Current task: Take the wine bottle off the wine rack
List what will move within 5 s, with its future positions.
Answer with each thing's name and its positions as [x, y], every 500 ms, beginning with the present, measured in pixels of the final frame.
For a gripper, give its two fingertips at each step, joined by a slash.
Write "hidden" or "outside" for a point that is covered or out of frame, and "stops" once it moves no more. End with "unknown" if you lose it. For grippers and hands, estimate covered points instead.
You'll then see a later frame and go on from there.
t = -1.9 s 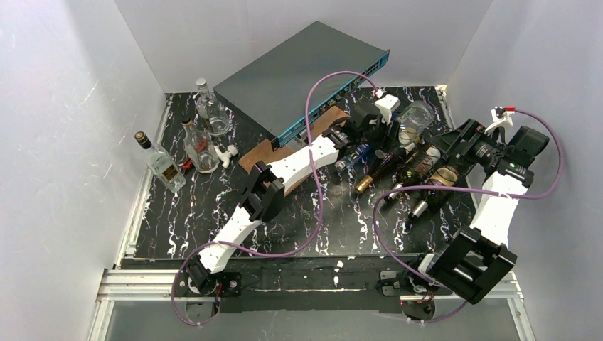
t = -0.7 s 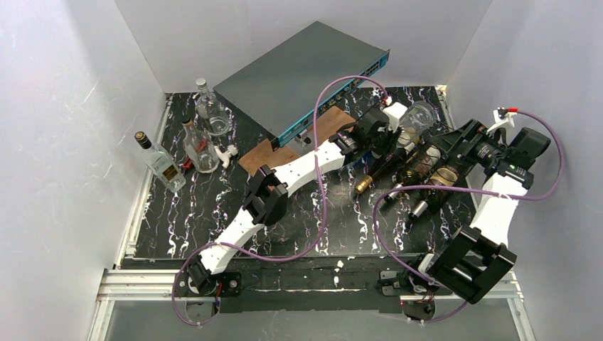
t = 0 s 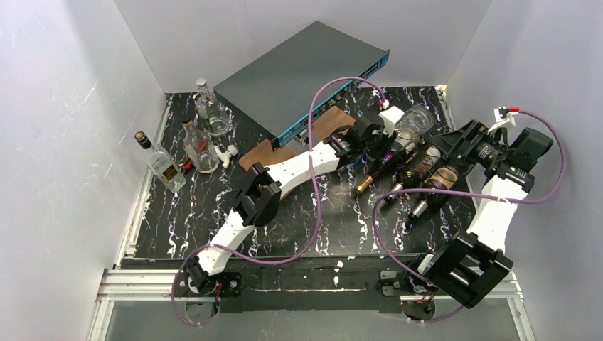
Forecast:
clear glass bottle: [406, 129] [401, 130] [395, 131] [386, 134] [374, 152] [367, 163] [365, 165] [355, 174] [338, 187] [321, 193] [297, 203]
robot's left gripper: [385, 144]/[391, 148] [383, 145]/[389, 149] [380, 146]/[386, 150] [373, 146]/[379, 151] [364, 150]/[369, 155] [357, 158]/[363, 162] [359, 157]/[364, 162] [356, 159]/[362, 164] [344, 168]/[349, 174] [327, 178]/[332, 184] [307, 191]/[312, 197]

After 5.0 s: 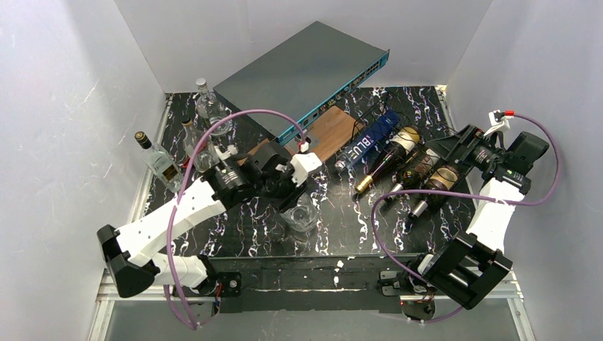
clear glass bottle: [295, 204] [268, 198] [241, 194] [215, 184] [193, 174] stops
robot's left gripper: [291, 198]/[296, 204] [262, 192]/[268, 197] [233, 190]/[241, 193] [205, 179]/[213, 179] [186, 165]/[194, 163] [176, 158]/[197, 152] [172, 153]/[201, 143] [190, 163]/[218, 156] [220, 182]/[242, 178] [252, 200]/[268, 204] [282, 222]/[295, 237]
robot's right gripper: [428, 142]/[440, 147] [427, 142]/[440, 147] [427, 143]/[439, 149] [426, 144]/[438, 149] [426, 144]/[437, 149] [426, 145]/[437, 150] [426, 145]/[437, 150] [424, 149]/[436, 153] [421, 156]/[436, 159] stops

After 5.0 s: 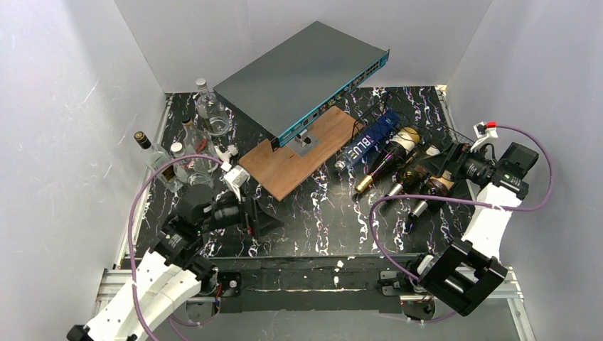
robot's left gripper: [272, 213]/[285, 223] [300, 236]/[313, 258] [322, 222]/[339, 246] [343, 211]/[361, 233] [349, 189]/[369, 205] [359, 186]/[373, 200] [361, 181]/[369, 190] stops

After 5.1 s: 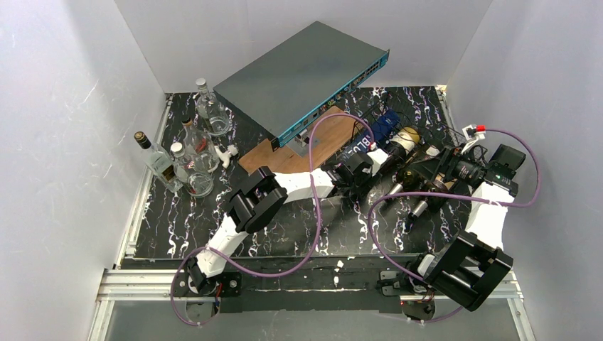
dark gold-topped wine bottle: [390, 157] [390, 157] [384, 163] [378, 169] [370, 175] [363, 181] [357, 189] [349, 196] [342, 198] stops
robot's left gripper: [361, 182]/[369, 188] [363, 183]/[367, 187] [357, 186]/[362, 191] [347, 195]/[352, 200] [339, 204]/[344, 208] [329, 211]/[334, 216] [323, 220]/[328, 225] [309, 223]/[314, 228] [299, 224]/[303, 230] [298, 221]/[302, 227] [300, 216]/[305, 222]
robot's right gripper: [411, 164]/[425, 161] [411, 164]/[425, 161] [411, 164]/[425, 161] [410, 164]/[424, 161] [410, 165]/[424, 161] [409, 165]/[423, 162] [409, 165]/[423, 162] [399, 170]/[413, 165] [366, 192]/[373, 173] [353, 210]/[345, 183] [342, 206]/[335, 179]

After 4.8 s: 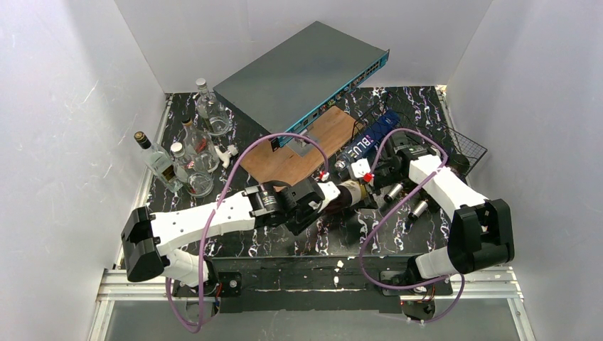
dark gold-topped wine bottle: [339, 197] [339, 196] [340, 193] [342, 191] [343, 188] [346, 187] [347, 187] [347, 188] [345, 190] [345, 192] [331, 194]
robot's left gripper: [299, 220]/[303, 226] [302, 213]/[307, 219] [310, 206]/[315, 212] [318, 200]/[323, 206] [321, 194]/[326, 199] [325, 188]/[336, 197] [327, 180]/[341, 187] [326, 175]/[334, 177] [332, 168]/[339, 170] [336, 169]/[342, 173] [328, 175]/[334, 180]
robot's right gripper: [349, 209]/[341, 182] [341, 211]/[333, 184] [339, 210]/[332, 183] [338, 207]/[332, 183] [338, 204]/[334, 180] [338, 203]/[335, 180] [337, 202]/[335, 179] [334, 202]/[332, 181] [333, 200]/[331, 180] [332, 203]/[328, 180] [336, 200]/[332, 176]

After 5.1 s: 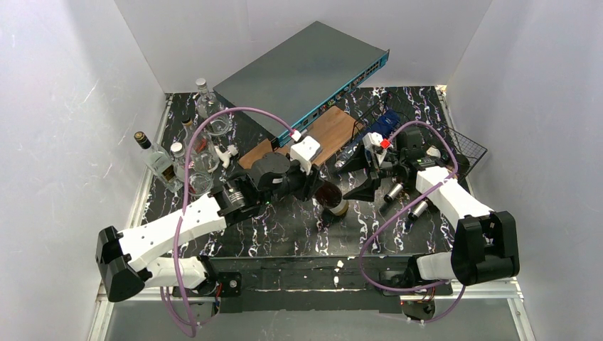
dark gold-topped wine bottle: [327, 194] [307, 192] [287, 194] [272, 196] [255, 188] [238, 176] [221, 165] stops
robot's left gripper: [317, 175]/[323, 180] [298, 172]/[305, 177] [281, 172]/[288, 177] [266, 172]/[273, 177] [238, 163]/[246, 165] [210, 146]/[219, 146] [207, 135]/[215, 135] [204, 132]/[213, 132] [200, 132]/[219, 131] [196, 135]/[225, 131] [232, 170]/[253, 170]
robot's right gripper: [343, 196]/[337, 172] [345, 196]/[340, 172] [345, 196]/[340, 171] [345, 195]/[341, 171] [345, 195]/[341, 171] [346, 195]/[341, 171] [346, 195]/[341, 171] [346, 195]/[341, 171] [346, 194]/[342, 170] [348, 195]/[346, 171] [356, 192]/[358, 167]

